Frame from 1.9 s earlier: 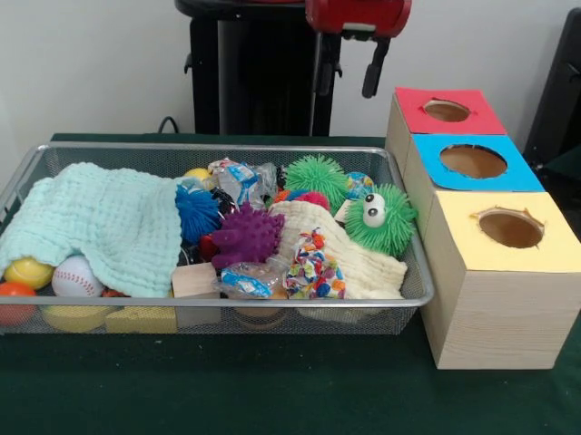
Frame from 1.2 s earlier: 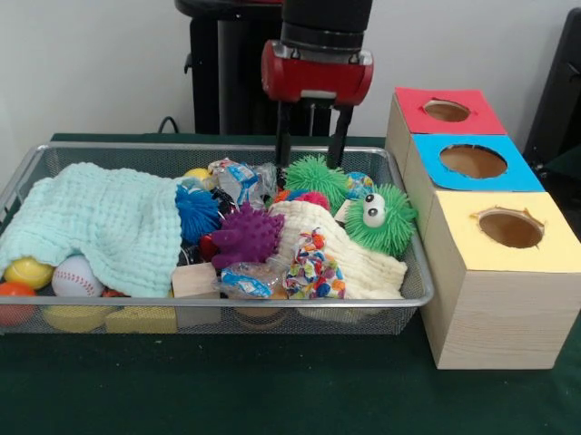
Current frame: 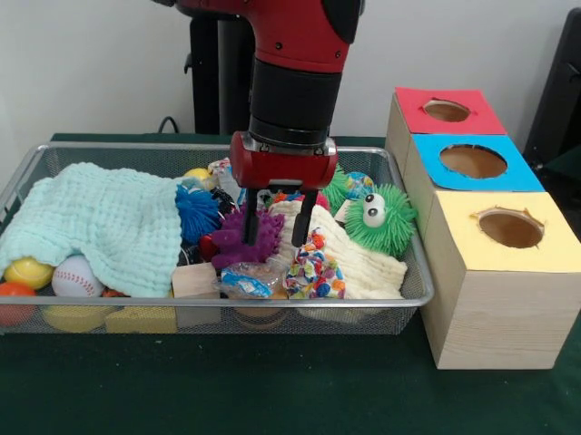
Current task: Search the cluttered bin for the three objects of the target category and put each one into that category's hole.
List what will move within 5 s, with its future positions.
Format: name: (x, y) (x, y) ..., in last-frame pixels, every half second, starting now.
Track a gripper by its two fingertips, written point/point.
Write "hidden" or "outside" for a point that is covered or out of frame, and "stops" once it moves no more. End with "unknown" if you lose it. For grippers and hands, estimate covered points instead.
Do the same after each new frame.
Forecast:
crushed clear plastic bottle with blue label: (251, 279) (251, 279) (251, 280) (252, 280) (252, 278) (254, 276) (254, 276) (247, 273) (244, 268) (244, 267) (235, 269)
toy hamburger: (260, 300) (260, 300) (260, 300) (260, 300) (259, 301) (258, 301) (257, 302) (252, 298) stops
robot gripper: (249, 243)/(298, 245) (246, 256)/(296, 256) (247, 267)/(296, 267) (247, 276)/(296, 276) (244, 283)/(293, 284) (242, 294)/(289, 294) (241, 298)/(288, 299) (239, 287)/(283, 288) (235, 277)/(279, 278) (234, 275)/(278, 277) (240, 275)/(271, 278)

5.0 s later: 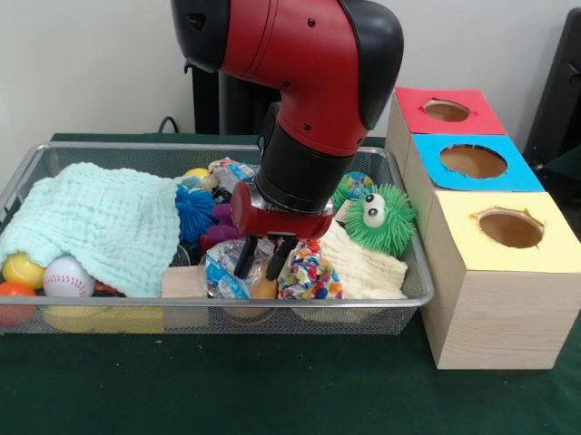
crushed clear plastic bottle with blue label: (235, 269) (235, 270) (237, 267) (244, 251) (259, 222) (278, 206) (318, 179) (374, 154) (428, 138) (446, 119) (466, 118)
robot gripper: (240, 275)/(271, 278) (239, 278)/(271, 280) (241, 267)/(272, 270) (245, 241)/(275, 244) (252, 208)/(281, 210) (269, 191)/(299, 194) (302, 165)/(332, 166) (355, 136)/(385, 134) (409, 126)/(438, 118) (429, 112)/(455, 104) (449, 113)/(474, 105)

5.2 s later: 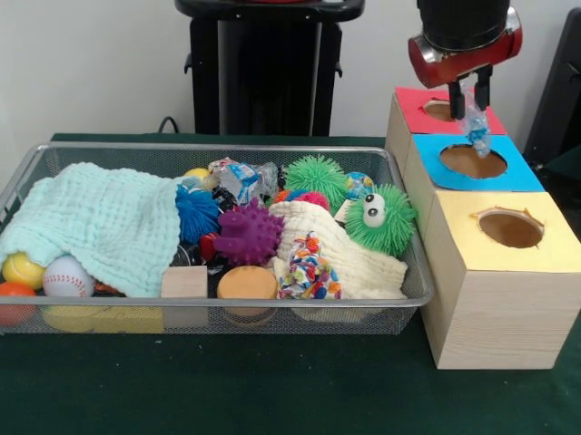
crushed clear plastic bottle with blue label: (475, 122) (496, 144) (498, 146) (496, 143) (483, 137) (472, 137) (471, 144) (479, 160) (482, 165) hidden hidden
robot gripper: (458, 118)/(482, 109) (479, 138)/(503, 129) (480, 140)/(504, 131) (476, 134)/(500, 124) (465, 128)/(488, 119) (456, 130)/(478, 120) (456, 138)/(478, 128) (464, 153)/(485, 144) (467, 160)/(487, 151) (459, 165)/(491, 151) (463, 163)/(478, 157)

